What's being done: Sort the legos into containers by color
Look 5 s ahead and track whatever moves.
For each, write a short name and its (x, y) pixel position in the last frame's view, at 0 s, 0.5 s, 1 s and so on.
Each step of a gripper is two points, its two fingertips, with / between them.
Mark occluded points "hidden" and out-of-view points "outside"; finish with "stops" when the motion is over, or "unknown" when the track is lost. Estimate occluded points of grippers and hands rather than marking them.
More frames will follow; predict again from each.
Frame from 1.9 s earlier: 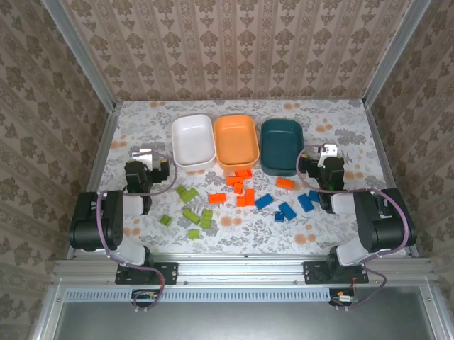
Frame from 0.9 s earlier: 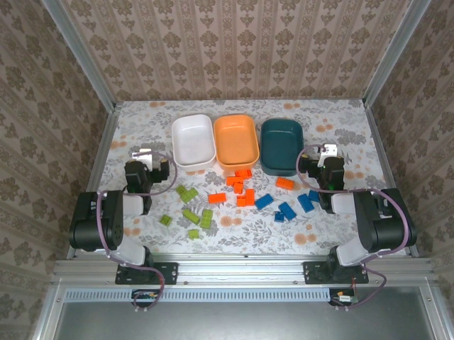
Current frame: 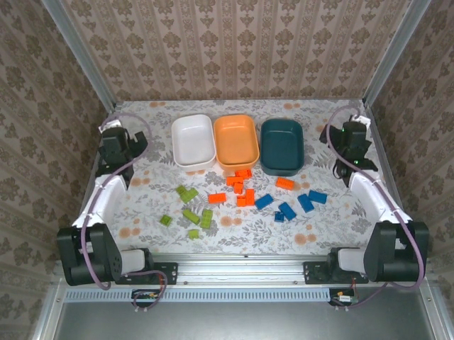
long blue brick: (318, 197) (318, 197) (318, 197) (318, 197) (319, 195) (322, 182) (311, 161) (289, 143) (282, 144) stops
robot's left gripper: (112, 147)/(137, 137) (137, 153)/(161, 145) (163, 161)/(187, 157) (161, 163)/(185, 158) (160, 164)/(184, 159) (160, 164)/(184, 159) (160, 164)/(184, 159) (154, 166)/(177, 160) (152, 168)/(175, 162) (153, 167)/(176, 160) (157, 167)/(179, 161)
robot's right gripper: (331, 129)/(356, 140) (315, 144)/(337, 157) (311, 186)/(330, 198) (307, 192)/(327, 202) (310, 194)/(326, 202) (314, 191)/(328, 199) (311, 152)/(324, 162) (278, 138)/(290, 145) (274, 138)/(289, 146) (282, 129)/(300, 136) (295, 195)/(313, 195)

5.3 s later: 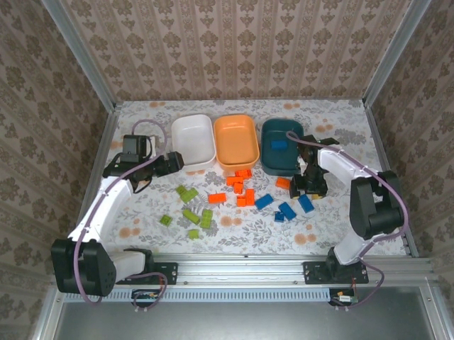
long blue brick: (306, 203) (306, 203) (303, 189) (300, 176) (282, 160) (275, 157) (275, 158) hidden hidden hidden hidden
robot's left gripper: (156, 168)/(179, 161) (154, 169)/(177, 162) (154, 169)/(177, 162) (157, 166)/(180, 160) (159, 167)/(182, 162) (158, 178)/(181, 174) (161, 187)/(183, 181) (168, 198)/(184, 188) (172, 198)/(186, 188) (171, 195)/(185, 186) (164, 190)/(181, 185)
robot's right gripper: (296, 198)/(312, 198) (299, 202)/(314, 202) (302, 202)/(310, 202) (295, 172)/(303, 175) (278, 153)/(284, 157) (272, 147)/(284, 156) (262, 137)/(277, 143) (256, 174)/(272, 176) (254, 181)/(269, 183) (246, 183)/(262, 186) (240, 184)/(255, 186)

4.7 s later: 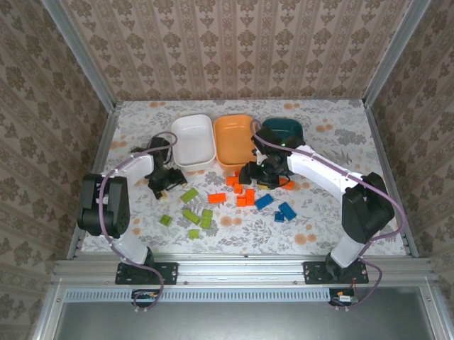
small green brick: hidden hidden (171, 181) (172, 183) (171, 187) (177, 162) (188, 143) (192, 140) (198, 146) stops
robot's left gripper: (166, 195)/(182, 186) (165, 191)/(181, 187) (168, 181)/(181, 179) (171, 182)/(177, 182) (171, 185)/(176, 185) (173, 164)/(178, 162) (187, 141)/(191, 139) (192, 138)/(196, 137) (190, 138)/(198, 135) (175, 144)/(187, 141) (170, 200)/(186, 196)
robot's right gripper: (243, 184)/(259, 186) (241, 186)/(256, 188) (244, 191)/(258, 192) (245, 190)/(257, 191) (242, 185)/(254, 187) (236, 169)/(248, 171) (242, 167)/(254, 169) (253, 174)/(267, 177) (255, 173)/(270, 176) (252, 171)/(267, 174) (247, 177)/(262, 180)

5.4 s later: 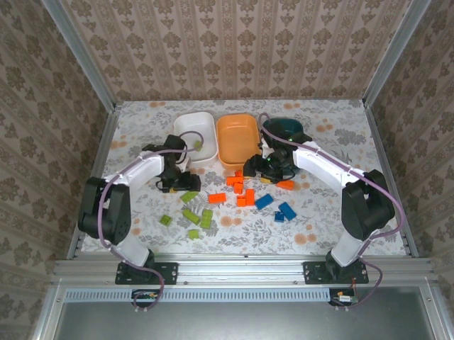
long green brick: (189, 195) (189, 195) (188, 196) (188, 197) (182, 190) (183, 159) (188, 142) (189, 151) stops
robot's left gripper: (177, 191)/(196, 191) (185, 191)/(200, 196) (185, 196)/(196, 200) (186, 196)/(192, 198) (178, 195)/(183, 193) (181, 150)/(185, 146) (187, 144)/(193, 140) (176, 146)/(191, 138) (172, 211)/(190, 208) (184, 219)/(200, 212) (187, 221)/(195, 216)
robot's right gripper: (246, 176)/(261, 180) (247, 176)/(261, 181) (249, 178)/(264, 183) (249, 179)/(264, 184) (249, 179)/(264, 183) (249, 180)/(264, 184) (258, 187)/(273, 191) (258, 196)/(275, 200) (249, 191)/(265, 193) stops

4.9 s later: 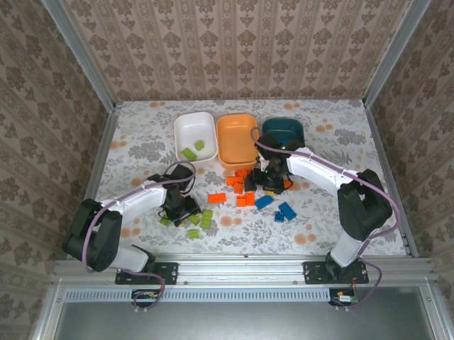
long green brick: (192, 217) (188, 217) (180, 161) (185, 152) (189, 142) (189, 142) (189, 141) (189, 141) (189, 141) hidden (188, 141)
long green brick: (206, 218) (206, 218) (206, 218) (206, 218) (206, 218) (206, 218) (206, 218) (206, 220) (201, 209) (192, 167) (190, 134)
robot's left gripper: (186, 221)/(196, 215) (187, 217)/(192, 215) (179, 161)/(183, 158) (190, 143)/(194, 141) (183, 145)/(193, 140) (193, 202)/(207, 203) (202, 215)/(217, 219) (201, 220)/(213, 223) (203, 220)/(208, 221) (183, 151)/(188, 149) (191, 133)/(196, 132)
robot's right gripper: (249, 191)/(265, 193) (250, 192)/(266, 194) (250, 192)/(266, 194) (253, 192)/(269, 194) (255, 192)/(271, 194) (253, 192)/(269, 194) (253, 191)/(269, 192) (254, 191)/(270, 193) (254, 191)/(270, 193) (261, 186)/(277, 189) (274, 190)/(291, 194)

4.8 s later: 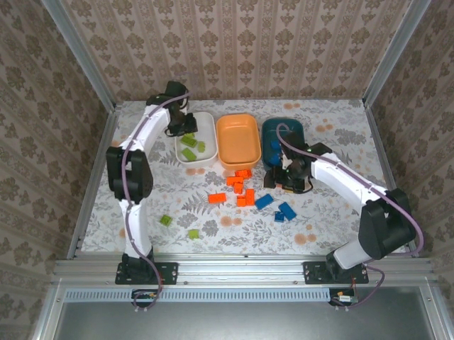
long blue brick: (279, 144) (279, 144) (279, 144) (279, 144) (279, 144) (279, 144) (279, 144) hidden (283, 144) (291, 144) (299, 144)
long blue brick: (276, 158) (276, 158) (276, 158) (276, 158) (276, 158) (276, 158) hidden (276, 158) (280, 158) (289, 158) (299, 158)
small blue brick: (279, 217) (279, 217) (279, 217) (279, 217) (279, 217) (277, 210) (262, 180) (250, 147) (264, 141) (287, 138) (309, 135)
long green brick: (189, 132) (192, 137) (199, 136) stops
orange container: (238, 142) (238, 142) (238, 142) (238, 142) (238, 142) (238, 142) (238, 142) (238, 142) (242, 141) (252, 140) (262, 140)
dark teal container: (283, 146) (283, 146) (283, 146) (283, 146) (283, 146) (283, 146) (283, 146) (283, 146) (287, 146) (298, 146) (309, 146)
robot's left gripper: (189, 133)/(193, 132) (190, 135)/(196, 134) (182, 137)/(195, 135) (175, 141)/(190, 139) (172, 145)/(187, 142) (172, 150)/(187, 147) (169, 158)/(185, 154) (164, 177)/(180, 172) (166, 181)/(182, 176) (176, 176)/(192, 172) (181, 174)/(198, 170)
robot's right gripper: (268, 187)/(285, 190) (280, 202)/(297, 206) (275, 211)/(289, 213) (272, 218)/(285, 220) (273, 219)/(286, 220) (274, 218)/(283, 218) (254, 177)/(262, 178) (240, 148)/(247, 148) (265, 139)/(272, 141) (269, 142)/(276, 145) (303, 134)/(311, 137)

